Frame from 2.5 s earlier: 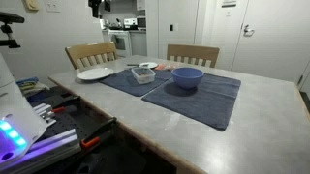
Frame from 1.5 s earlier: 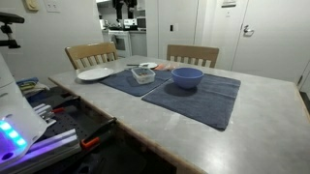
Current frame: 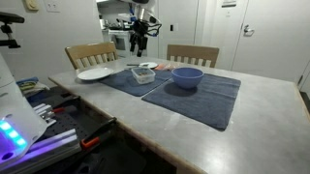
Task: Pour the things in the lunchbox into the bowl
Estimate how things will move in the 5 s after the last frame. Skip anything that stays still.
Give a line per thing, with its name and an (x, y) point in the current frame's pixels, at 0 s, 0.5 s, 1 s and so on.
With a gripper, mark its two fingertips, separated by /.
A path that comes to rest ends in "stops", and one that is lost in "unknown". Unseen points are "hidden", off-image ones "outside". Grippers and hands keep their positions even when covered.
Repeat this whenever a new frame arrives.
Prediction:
clear plastic lunchbox: (143, 75) (143, 75) (143, 75) (143, 75) (144, 75) (144, 75) (144, 74) (144, 73) (143, 73) (141, 70) (146, 66)
pile of brown snack pieces: (143, 74) (143, 74) (143, 74) (143, 74) (143, 74) (143, 74) (143, 74) (144, 73) (142, 73) (140, 71) (145, 67)
gripper: (139, 56)/(132, 52) (140, 63)/(134, 59) (140, 65)/(133, 60) (140, 68)/(133, 63) (142, 67)/(135, 63) (145, 70)/(139, 66) (144, 71)/(140, 67) (143, 71)/(141, 70) (139, 69)/(139, 68) (137, 67)/(136, 67) (142, 64)/(142, 64)

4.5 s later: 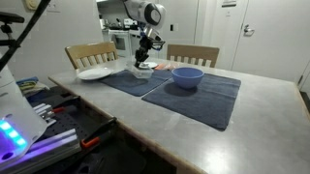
clear plastic lunchbox: (140, 70) (146, 66) (152, 62) (156, 58) (159, 56) (162, 53) (165, 50) (168, 45) (169, 43) (170, 43) (173, 45)
pile of brown snack pieces: (139, 71) (144, 67) (150, 63) (153, 59) (156, 57) (158, 54) (161, 52) (164, 47) (165, 45) (166, 46) (170, 46)
gripper: (137, 67)/(136, 67) (142, 65)/(141, 64) (147, 60)/(146, 59) (148, 56)/(147, 56) (148, 56)/(147, 56) (150, 54)/(149, 54) (155, 47)/(154, 47) (158, 40)/(157, 39) stops

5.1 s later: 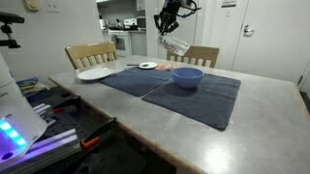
clear plastic lunchbox: (173, 45) (177, 45) (180, 46) (183, 46) (183, 47) (182, 47) (180, 47) (178, 48) (178, 49) (179, 52) (180, 54)
pile of brown snack pieces: (170, 46) (174, 48) (177, 49) (181, 49) (184, 53) (184, 55) (182, 56) (179, 57) (179, 58) (180, 62) (182, 63)
gripper: (161, 40)/(160, 39) (164, 40)/(163, 39) (167, 40)/(166, 39) (171, 38)/(170, 38) (171, 38)/(169, 37) (171, 38)/(170, 37) (169, 38)/(168, 36) (168, 37)/(166, 35) (168, 36)/(167, 35) (170, 40)/(169, 39) (173, 43)/(172, 42)

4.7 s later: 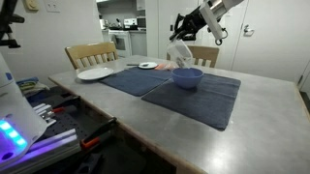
gripper: (171, 42)/(170, 41) (174, 43)/(173, 42) (176, 40)/(175, 39) (177, 39)/(176, 38) (176, 42)/(176, 41) (177, 45)/(176, 44) (175, 43)/(174, 42) (173, 40)/(172, 38) (173, 40)/(172, 38) (171, 43)/(170, 41) (166, 40)/(165, 40)

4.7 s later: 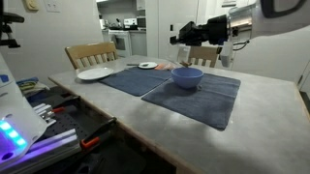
clear plastic lunchbox: (177, 54) (176, 50) (176, 46) (176, 44) (178, 44) (183, 47) (184, 49) (185, 52) (184, 52) (181, 50) (179, 48)
gripper: (171, 44)/(171, 43) (166, 37)/(165, 37) (171, 36)/(171, 35) (169, 34)/(169, 33) (173, 34)/(172, 32) (177, 35)/(177, 33) (178, 36)/(178, 34) (180, 38)/(179, 37) (178, 39)/(177, 38) (177, 39)/(177, 38) (175, 37)/(174, 36)

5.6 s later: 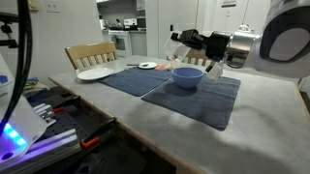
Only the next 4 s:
clear plastic lunchbox: (177, 50) (176, 50) (178, 46) (180, 41) (174, 45) (164, 52) (153, 59) (144, 65) (138, 69)
gripper: (172, 40)/(172, 39) (172, 42)/(171, 41) (174, 38)/(173, 37) (175, 30)/(174, 29) (166, 31)/(165, 30) (153, 40)/(152, 39) (144, 51)/(143, 50) (137, 61)/(136, 60) (131, 67)/(130, 67)

